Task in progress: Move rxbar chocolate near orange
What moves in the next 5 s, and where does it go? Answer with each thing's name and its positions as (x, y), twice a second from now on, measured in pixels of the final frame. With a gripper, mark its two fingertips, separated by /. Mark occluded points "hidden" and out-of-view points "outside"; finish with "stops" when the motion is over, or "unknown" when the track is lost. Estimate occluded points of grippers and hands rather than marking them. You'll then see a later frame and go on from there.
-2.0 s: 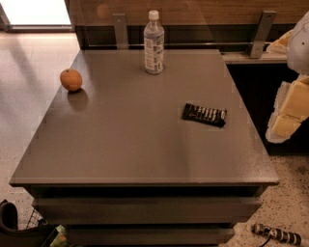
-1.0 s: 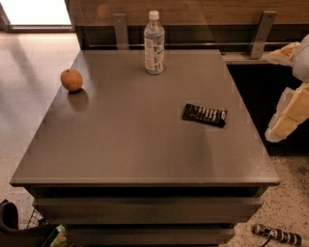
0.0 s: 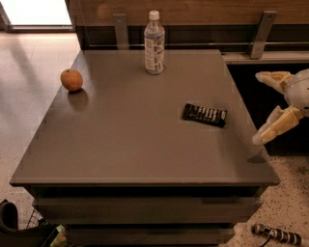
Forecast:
black rxbar chocolate bar: (204, 115) (204, 115) (204, 115) (204, 115) (204, 115) (204, 115) (204, 115) (204, 114) (204, 113) (207, 106) (207, 106)
robot gripper with yellow fingers: (255, 140)/(257, 76) (242, 141)/(244, 80) (231, 142)/(233, 85) (229, 142)/(232, 86) (226, 140)/(230, 87) (215, 138)/(225, 92) (211, 135)/(223, 92) (209, 127)/(219, 94) (206, 120)/(215, 96) (208, 112)/(212, 98) (208, 112)/(212, 98)

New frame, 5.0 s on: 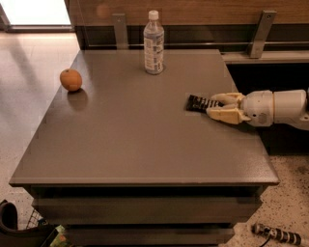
black rxbar chocolate bar: (207, 106) (201, 99) (185, 84) (164, 71) (138, 57) (117, 55) (98, 55) (91, 52) (93, 44) (94, 40) (99, 60)
robot gripper with yellow fingers: (208, 112)/(212, 98) (202, 105)/(206, 91) (185, 89)/(191, 73) (163, 74)/(169, 59) (137, 60)/(144, 46) (116, 57)/(123, 44) (96, 56)/(102, 44) (90, 54)/(94, 42) (93, 47)/(97, 35) (95, 42)/(98, 31) (93, 50)/(103, 25)

